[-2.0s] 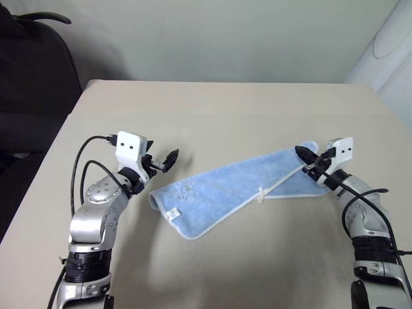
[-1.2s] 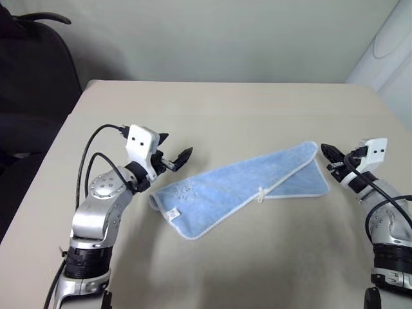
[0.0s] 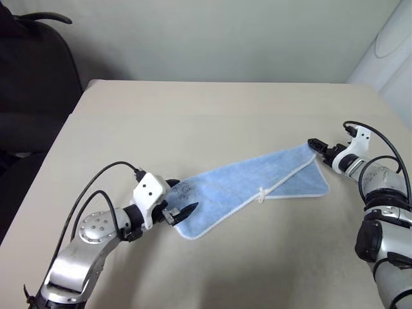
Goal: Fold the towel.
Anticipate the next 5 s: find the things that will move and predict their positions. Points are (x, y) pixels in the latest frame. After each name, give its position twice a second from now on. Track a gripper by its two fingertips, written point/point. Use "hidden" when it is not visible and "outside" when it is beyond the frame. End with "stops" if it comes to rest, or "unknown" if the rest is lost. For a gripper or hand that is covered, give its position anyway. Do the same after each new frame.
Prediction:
light blue towel: (238, 185) (238, 185) (239, 185) (239, 185) (240, 184) (240, 184) (250, 179) (267, 118) (277, 140) (264, 160) (250, 160)
left gripper: (180, 181)/(198, 203) (179, 181)/(197, 203) (176, 181)/(194, 204) (183, 197)/(195, 213) (190, 213)/(196, 223) (196, 226)/(197, 231) (196, 174)/(198, 178) (184, 106)/(187, 110) (192, 156)/(195, 160) (190, 176)/(195, 179) (178, 164)/(186, 167)
right gripper: (308, 141)/(315, 150) (312, 143)/(316, 149) (315, 143)/(317, 146) (317, 145)/(319, 148) (318, 147)/(320, 150) (319, 148)/(321, 151) (323, 133)/(325, 136) (361, 95)/(363, 98) (365, 138)/(367, 141) (351, 139)/(353, 142) (323, 124)/(327, 130)

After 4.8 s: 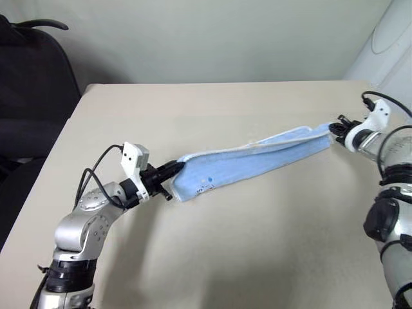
light blue towel: (251, 160) (248, 161) (246, 161) (243, 161) (241, 161) (244, 161) (248, 160) (248, 159) (240, 163) (234, 166) (234, 165)
left gripper: (180, 162)/(185, 164) (175, 166)/(187, 173) (162, 163)/(181, 172) (162, 159)/(183, 173) (185, 178)/(201, 200) (186, 194)/(200, 219) (183, 189)/(197, 213) (174, 166)/(192, 185) (170, 156)/(190, 172) (171, 160)/(191, 174) (173, 167)/(192, 180)
right gripper: (329, 127)/(331, 129) (314, 120)/(322, 131) (311, 124)/(323, 141) (315, 135)/(327, 152) (308, 136)/(316, 149) (311, 137)/(314, 143) (315, 136)/(317, 140) (309, 120)/(312, 124) (273, 143)/(275, 141) (256, 171)/(259, 160) (260, 152)/(264, 145)

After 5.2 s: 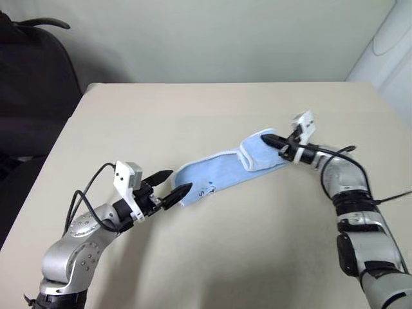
left gripper: (173, 171)/(192, 183) (180, 182)/(197, 184) (196, 191)/(205, 178) (195, 197)/(205, 181) (185, 194)/(189, 182) (183, 194)/(184, 189) (181, 193)/(185, 179) (180, 192)/(187, 169) (180, 192)/(185, 169) (189, 195)/(196, 172) (178, 183)/(181, 161)
right gripper: (261, 136)/(264, 135) (259, 143)/(262, 142) (262, 126)/(265, 125) (257, 130)/(261, 129) (257, 129)/(260, 127) (258, 129)/(261, 128) (257, 129)/(260, 127) (255, 128)/(258, 127) (256, 128)/(259, 127) (263, 131)/(266, 130) (263, 131)/(266, 130)

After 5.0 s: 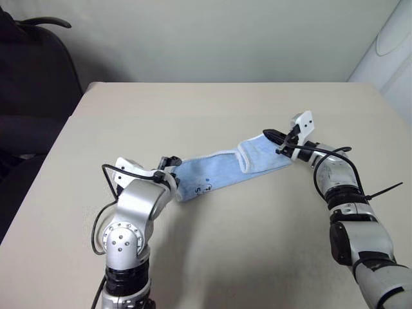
light blue towel: (232, 165) (232, 165) (232, 165) (229, 164) (224, 162) (229, 155) (245, 150) (250, 151) (247, 152) (248, 154) (249, 156)
left gripper: (178, 183)/(181, 161) (187, 198)/(193, 178) (187, 198)/(195, 181) (183, 191)/(185, 185) (172, 184)/(174, 179) (192, 149)/(194, 145) (254, 147)/(256, 143) (272, 152)/(284, 152) (229, 123)/(245, 128) (232, 147)/(237, 151) (223, 136)/(227, 137)
right gripper: (263, 131)/(266, 130) (263, 133)/(266, 132) (263, 133)/(266, 132) (262, 134)/(266, 132) (262, 134)/(265, 133) (265, 133)/(268, 132) (289, 122)/(292, 122) (307, 123)/(310, 123) (290, 118)/(293, 117) (259, 135)/(262, 134) (268, 144)/(271, 141)

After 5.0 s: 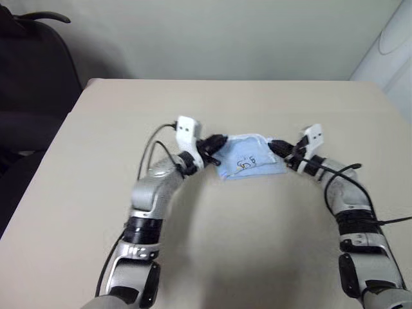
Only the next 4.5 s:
light blue towel: (249, 156) (246, 156) (242, 156) (238, 156) (263, 145) (368, 145) (368, 152) stops
left gripper: (223, 136)/(227, 137) (183, 153)/(189, 155) (188, 156)/(194, 158) (192, 158)/(198, 160) (193, 161)/(199, 162) (198, 158)/(204, 159) (200, 160)/(206, 161) (183, 157)/(190, 158) (152, 149)/(159, 151) (142, 151)/(150, 153)
right gripper: (268, 144)/(271, 141) (272, 150)/(274, 153) (261, 153)/(264, 156) (248, 154)/(250, 158) (279, 145)/(281, 149) (379, 152)/(381, 156) (381, 162)/(384, 172) (366, 150)/(378, 160) (299, 139)/(320, 133) (249, 153)/(267, 141)

